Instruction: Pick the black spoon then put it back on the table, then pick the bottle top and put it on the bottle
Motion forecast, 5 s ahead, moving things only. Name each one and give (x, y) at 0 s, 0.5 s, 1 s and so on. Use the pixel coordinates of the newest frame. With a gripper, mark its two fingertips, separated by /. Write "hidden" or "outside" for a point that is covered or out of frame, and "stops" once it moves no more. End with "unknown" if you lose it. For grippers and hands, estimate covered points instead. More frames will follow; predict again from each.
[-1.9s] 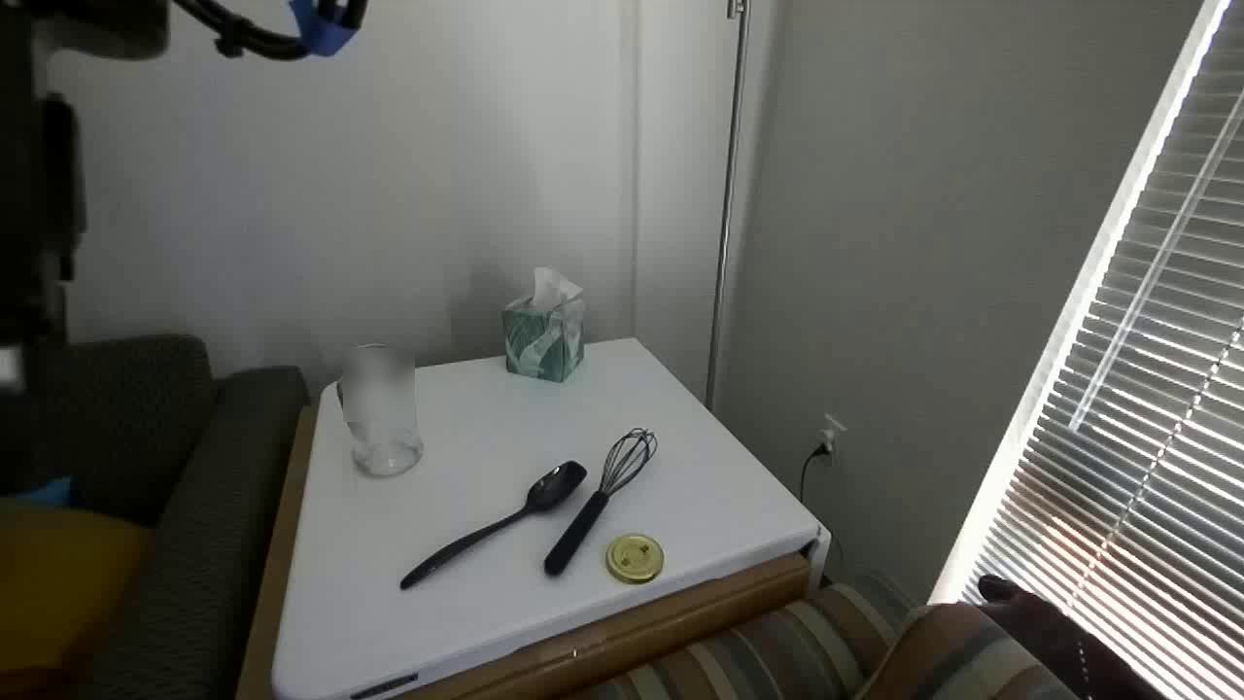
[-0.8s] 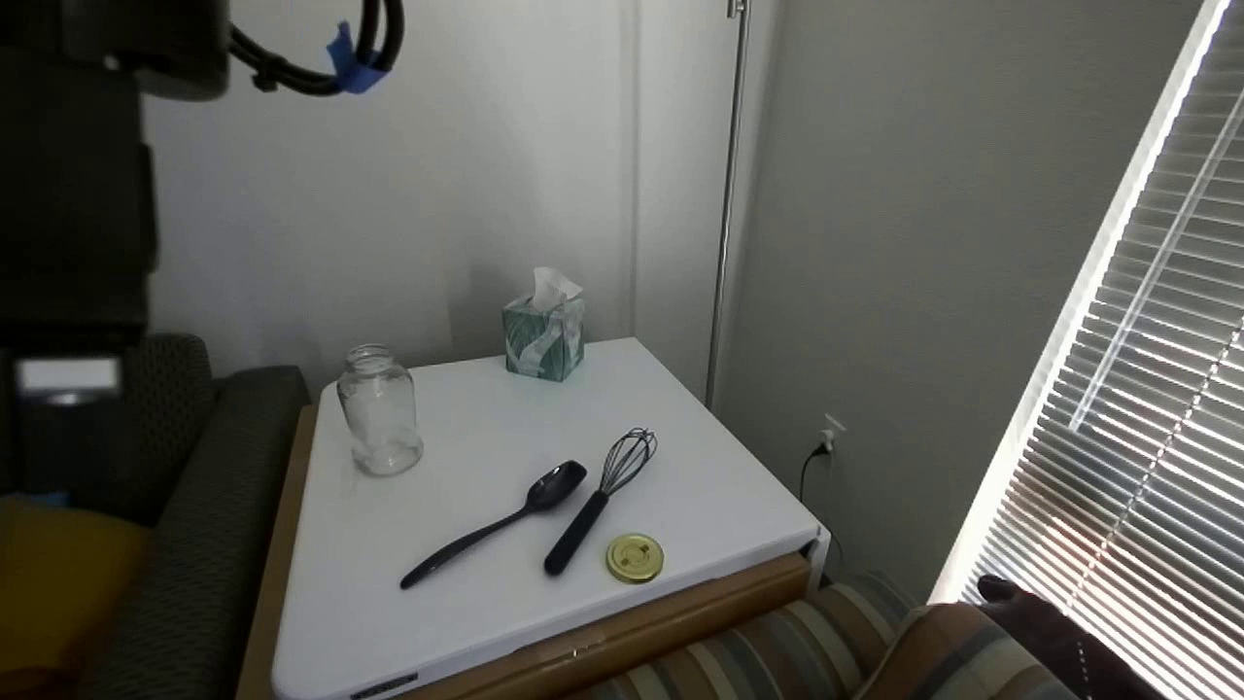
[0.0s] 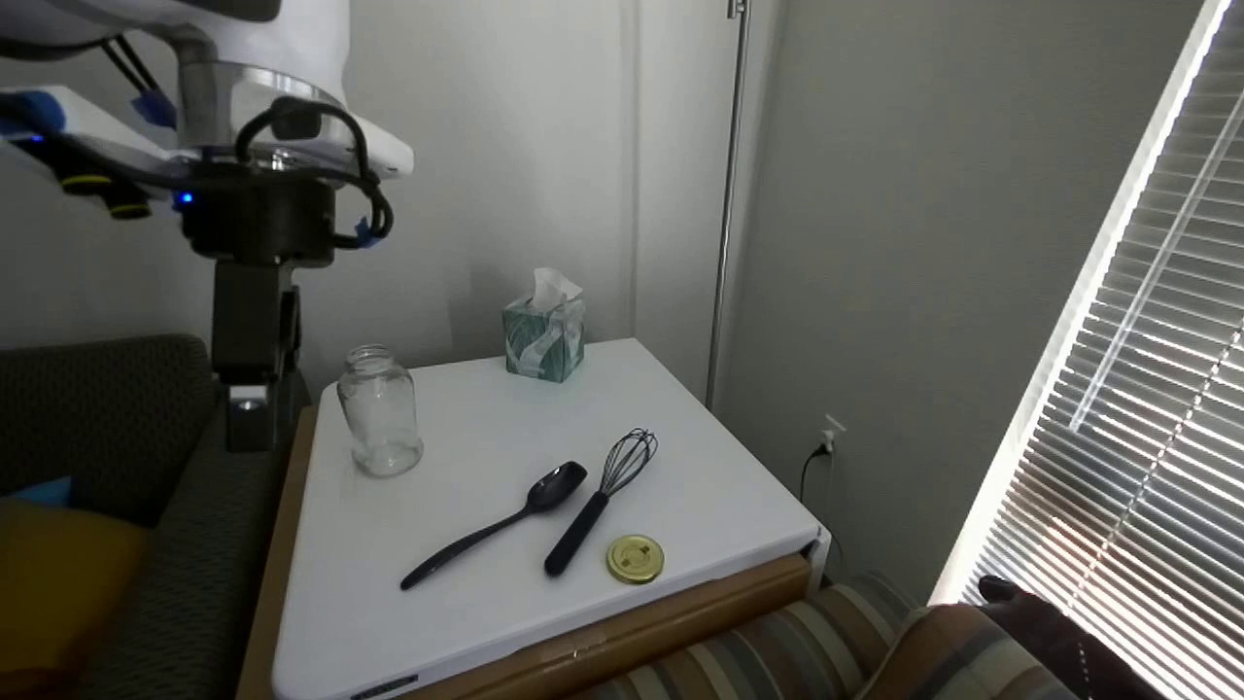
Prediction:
gripper: (269, 439)/(280, 418) (254, 472)/(276, 444) (405, 464)/(384, 425) (472, 486)/(434, 444) (465, 496)/(428, 455) (507, 500)/(468, 463) (502, 533)/(467, 493) (500, 554)/(473, 511) (499, 536)/(485, 516) (493, 529)/(488, 523) (503, 511)/(495, 507)

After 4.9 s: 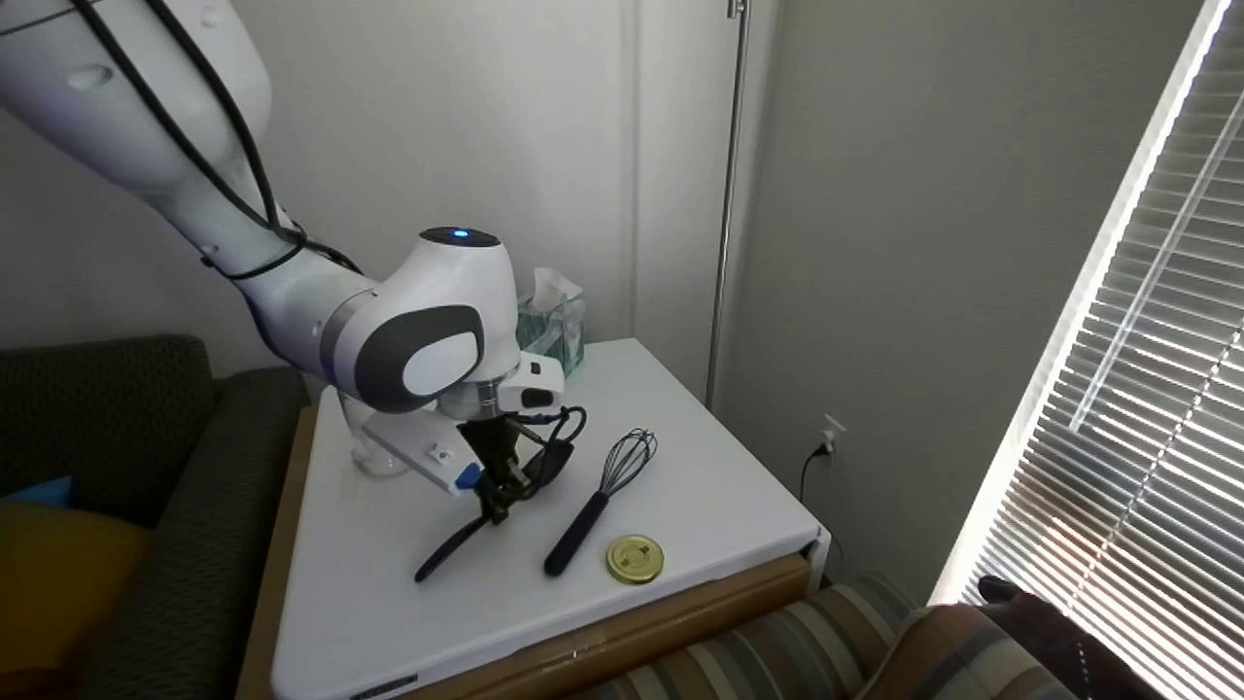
black spoon: (501, 506) (532, 482) (551, 477) (559, 478) (570, 482) (557, 491) stops
gripper: (500, 515)/(492, 511) (533, 490)/(524, 487) (554, 487)/(545, 485) (562, 490)/(553, 487) (572, 491)/(564, 487) (555, 502)/(547, 498) (569, 504)/(542, 493) (601, 468)/(550, 447) (641, 515)/(591, 479) (631, 586)/(592, 530) (636, 576)/(596, 522)

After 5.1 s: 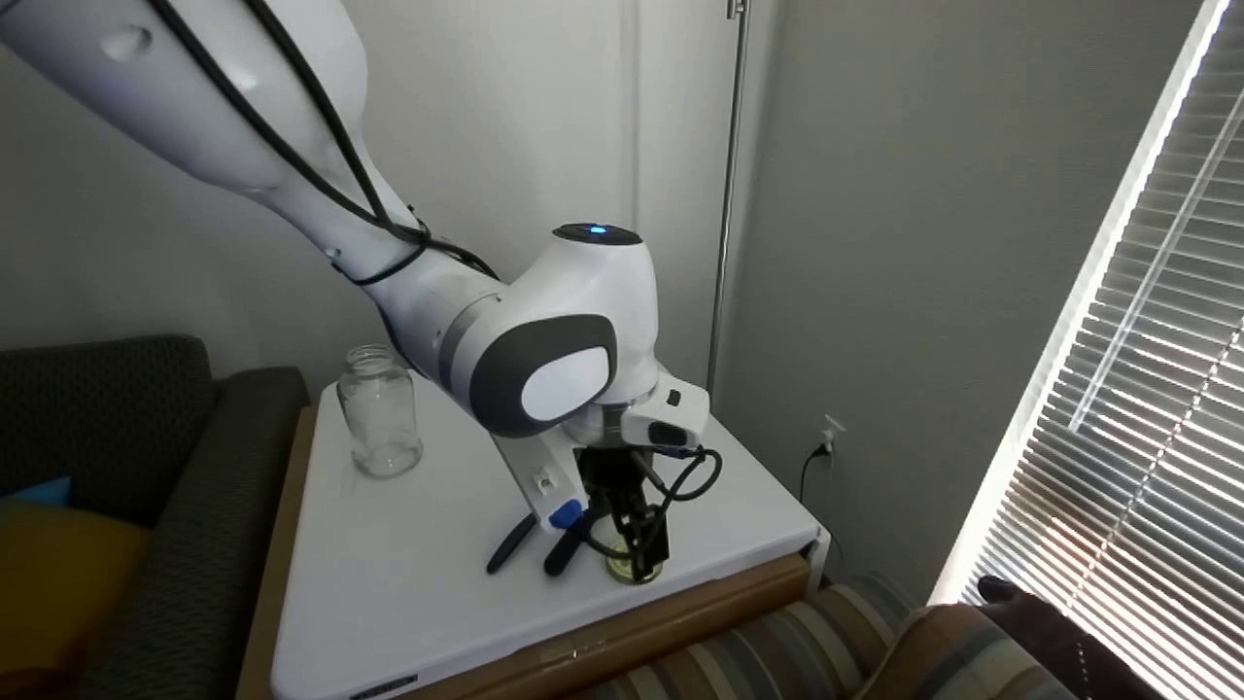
gold jar lid: (634, 558) (634, 558) (634, 558) (634, 558) (634, 558) (634, 558) (630, 557) (629, 514) (625, 432) (579, 374) (517, 339)
gripper: (641, 571)/(601, 518) (682, 546)/(641, 498) (689, 580)/(654, 525) (673, 580)/(643, 524) (662, 581)/(636, 525) (661, 581)/(640, 531) (658, 580)/(642, 540) (652, 540)/(634, 504) (670, 441)/(641, 415) (613, 371)/(578, 356) (545, 340)/(506, 332)

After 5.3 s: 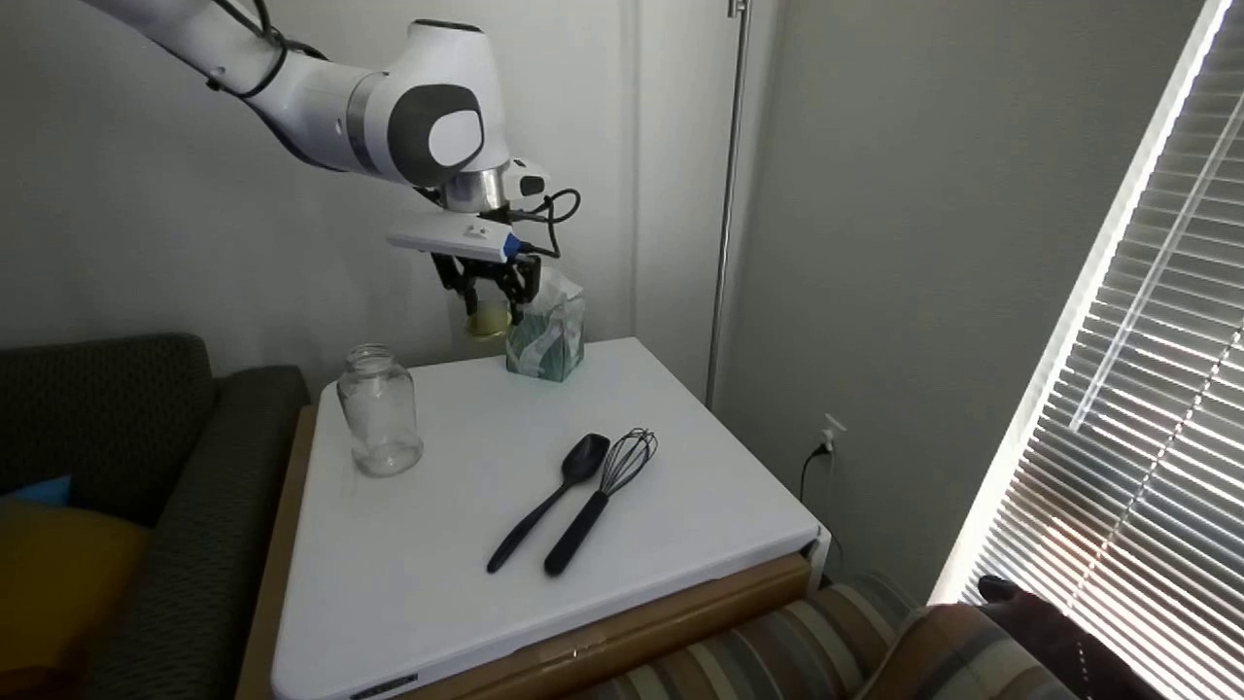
gold jar lid: (488, 323) (460, 313) (433, 303) (414, 312) (401, 332) (388, 353) (372, 357) (358, 349) (358, 348) (363, 351) (369, 355)
gripper: (518, 321)/(478, 315) (476, 295)/(435, 292) (452, 292)/(408, 291) (450, 289)/(405, 288) (426, 308)/(378, 307) (422, 341)/(374, 341) (406, 349)/(357, 349) (394, 338)/(344, 339) (387, 337)/(337, 339) (393, 339)/(345, 343) (397, 340)/(348, 343)

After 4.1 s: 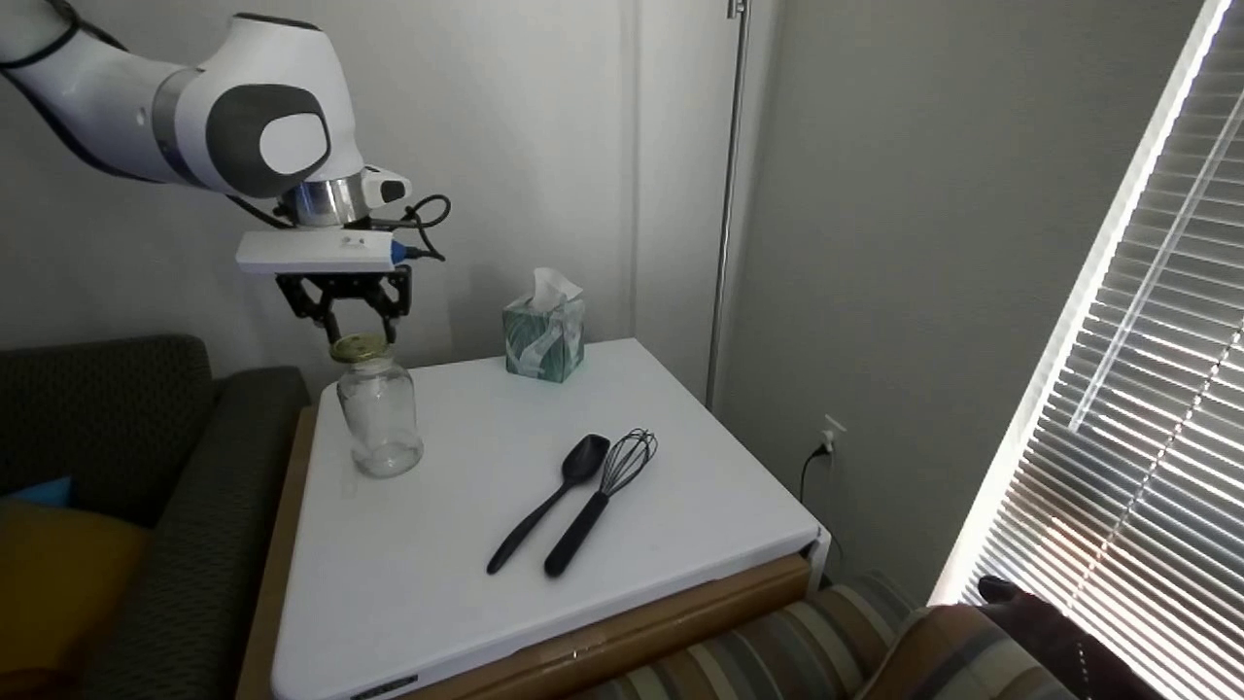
gold jar lid: (358, 348) (364, 352) (370, 356) (376, 360) (380, 358) stops
gripper: (390, 336)/(340, 338) (393, 339)/(345, 343) (398, 340)/(349, 344) (407, 346)/(359, 349) (417, 360)/(361, 363) (442, 333)/(374, 336) (448, 299)/(380, 300) (465, 328)/(428, 327) (473, 371)/(472, 371) stops

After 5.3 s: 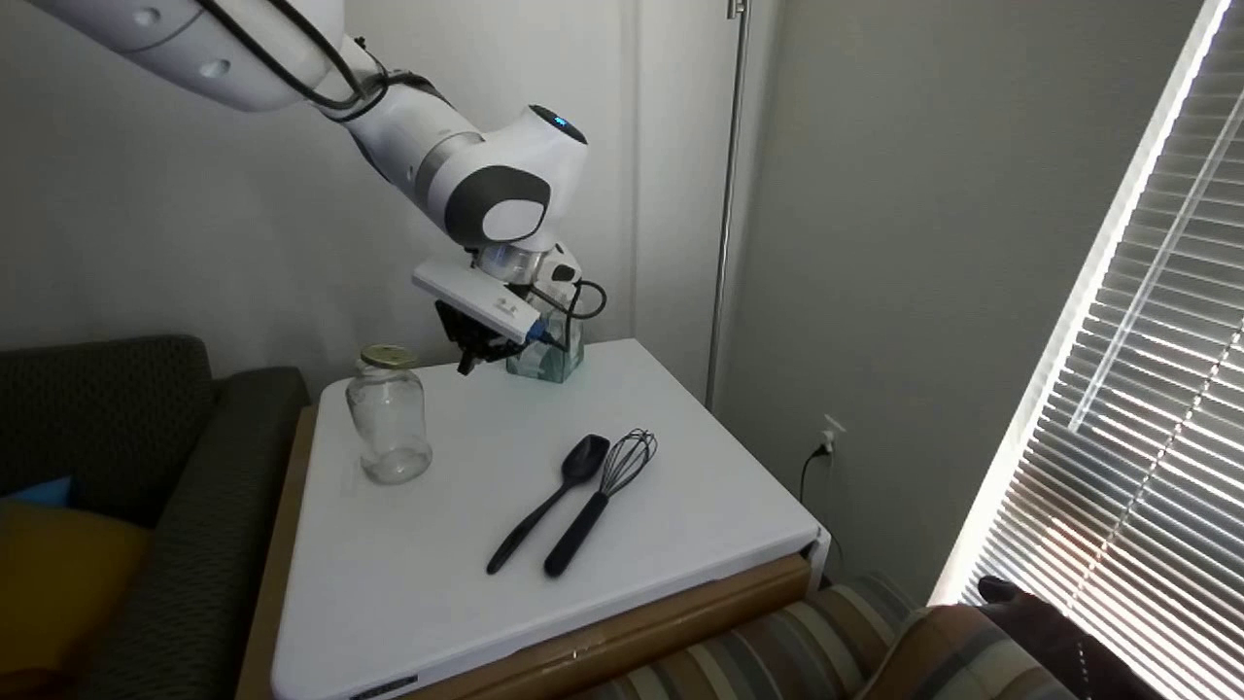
gripper: (469, 370)/(468, 370) (447, 363)/(446, 363) (440, 359)/(439, 359) (429, 361)/(429, 360) (426, 359)/(426, 359) (423, 357)/(422, 356) (424, 356)/(424, 355) (418, 349)/(418, 349) (399, 343)/(399, 342) (401, 319)/(400, 318) (407, 280)/(385, 272)

